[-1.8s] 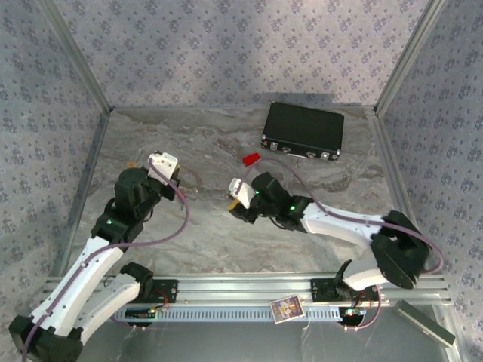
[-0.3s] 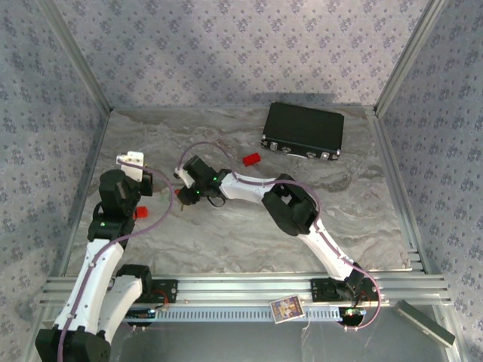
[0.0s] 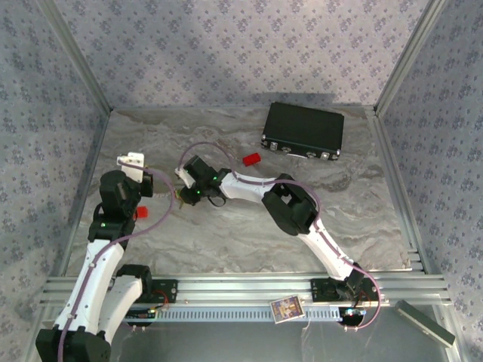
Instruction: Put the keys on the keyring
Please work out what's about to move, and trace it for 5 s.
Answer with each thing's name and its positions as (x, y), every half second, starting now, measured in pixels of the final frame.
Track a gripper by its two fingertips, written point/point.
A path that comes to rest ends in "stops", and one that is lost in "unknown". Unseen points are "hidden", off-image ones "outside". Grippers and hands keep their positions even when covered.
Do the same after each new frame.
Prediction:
large metal keyring with small rings: (157, 192) (158, 191) (177, 191) (186, 194) (195, 198) (205, 201) (205, 202) (206, 203) (208, 204) (210, 205) (214, 209)
key with green tag: hidden (168, 200) (192, 198) (200, 205) (208, 212) (216, 219) (218, 219) (219, 220) (220, 222) (218, 226) (222, 231)
key with red tag: (179, 197) (189, 201) (225, 214) (231, 217) (237, 220) (244, 222) (244, 223) (244, 223) (246, 217) (250, 202) hidden
robot's left gripper: (142, 166)/(142, 166) (143, 166)/(143, 166) (166, 167)/(166, 167) (199, 177)/(199, 177) (198, 174)/(198, 174) (198, 174)/(198, 174) (198, 174)/(198, 174) (198, 174)/(198, 174) (198, 174)/(198, 174) (202, 178)/(202, 178) (212, 189)/(212, 189)
robot's right gripper: (184, 197)/(187, 195) (197, 203)/(197, 203) (230, 217)/(230, 217) (247, 234)/(248, 234) (245, 222)/(245, 222) (244, 222)/(246, 219) (244, 222)/(247, 220) (246, 223)/(248, 221) (249, 219)/(249, 219) (250, 203)/(250, 203) (249, 194)/(249, 194)

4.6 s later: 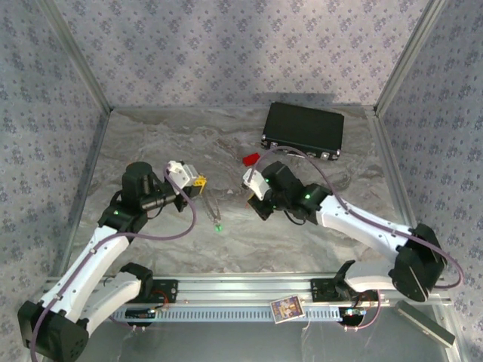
large metal keyring with small rings: (211, 206) (215, 210) (219, 215) (219, 213) (220, 210) (217, 209) (218, 209) (218, 210) (220, 210) (220, 212) (225, 217)
key with green tag: (218, 227) (222, 232) (227, 237) (226, 234) (227, 230) (224, 228) (225, 229) (226, 229) (228, 230) (226, 231) (227, 238)
key with red tag: (251, 199) hidden hidden (251, 216) (257, 234) (252, 230) (253, 230) (254, 230) (254, 228) (255, 211) (240, 206)
robot's left gripper: (205, 181)/(205, 181) (214, 192)/(214, 192) (220, 201)/(220, 201) (214, 193)/(214, 193) (210, 189)/(210, 189) (211, 187)/(211, 187) (211, 187)/(211, 187) (211, 187)/(211, 187) (211, 187)/(211, 187) (213, 190)/(213, 190) (220, 198)/(220, 198)
robot's right gripper: (250, 199)/(250, 199) (248, 194)/(248, 194) (242, 200)/(242, 200) (254, 210)/(254, 210) (262, 228)/(262, 228) (258, 221)/(258, 221) (258, 221)/(259, 221) (258, 222)/(259, 221) (259, 221)/(259, 220) (255, 193)/(255, 193) (245, 189)/(245, 189)

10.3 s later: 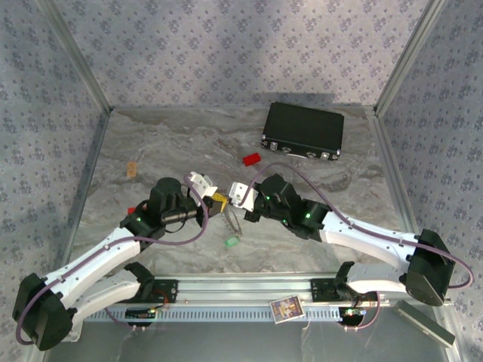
robot's right gripper: (232, 196)/(232, 196) (231, 198)/(231, 198) (230, 201)/(230, 200) (233, 200)/(233, 200) (233, 195)/(233, 195) (232, 197)/(232, 196) (232, 198)/(232, 198) (231, 199)/(231, 199) (231, 205)/(232, 203) (245, 205)/(249, 194) (255, 200)/(258, 193)

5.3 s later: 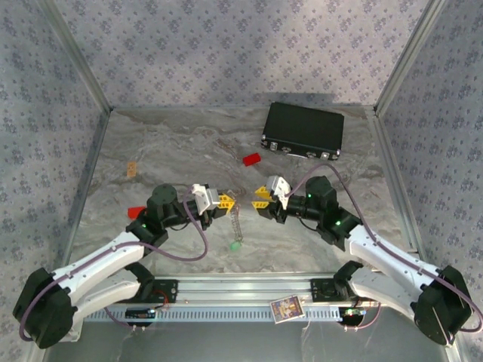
key with green tag: (235, 246) (240, 245) (243, 247) (239, 241) (240, 246) (242, 251) (242, 249) (243, 246) (245, 241) stops
key with red tag: (235, 210) (238, 212) (239, 213) stops
robot's left gripper: (233, 202)/(233, 202) (236, 202)/(236, 202) (237, 205)/(237, 205) (237, 205)/(237, 205) (237, 203)/(239, 211) (236, 204)/(239, 212) (237, 204)/(239, 212) (239, 209)/(239, 209) (240, 205)/(240, 205) stops
robot's right gripper: (252, 203)/(256, 194) (244, 211)/(246, 203) (240, 210)/(241, 203) (239, 205)/(239, 205) (241, 206)/(241, 206) (241, 208)/(241, 207) (242, 206)/(242, 206) (241, 210)/(242, 202) (246, 210)/(247, 205) (246, 204)/(247, 204) (247, 211)/(249, 201)

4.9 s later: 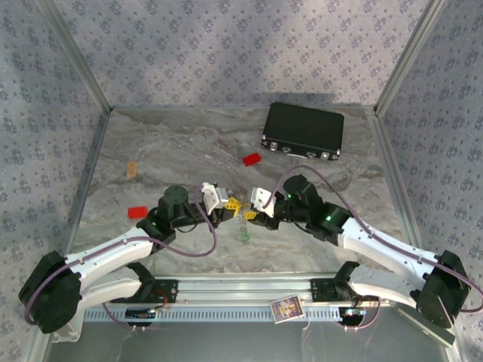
key with green tag: (245, 238) (245, 239) (244, 242) (246, 245) (247, 247) (245, 247) (244, 247) (244, 246) (244, 241) stops
robot's left gripper: (241, 205)/(241, 205) (241, 206)/(241, 206) (242, 210)/(242, 210) (239, 205)/(241, 214) (236, 209)/(238, 217) (238, 212)/(239, 218) (239, 216)/(239, 216) (239, 214)/(239, 214) (238, 209)/(238, 210) stops
robot's right gripper: (245, 213)/(247, 204) (254, 203)/(257, 194) (245, 210)/(246, 204) (244, 209)/(244, 209) (243, 212)/(243, 212) (242, 215)/(242, 215) (240, 217)/(241, 211) (247, 214)/(249, 204) (245, 214)/(248, 205) (245, 211)/(246, 210) (243, 214)/(244, 211)

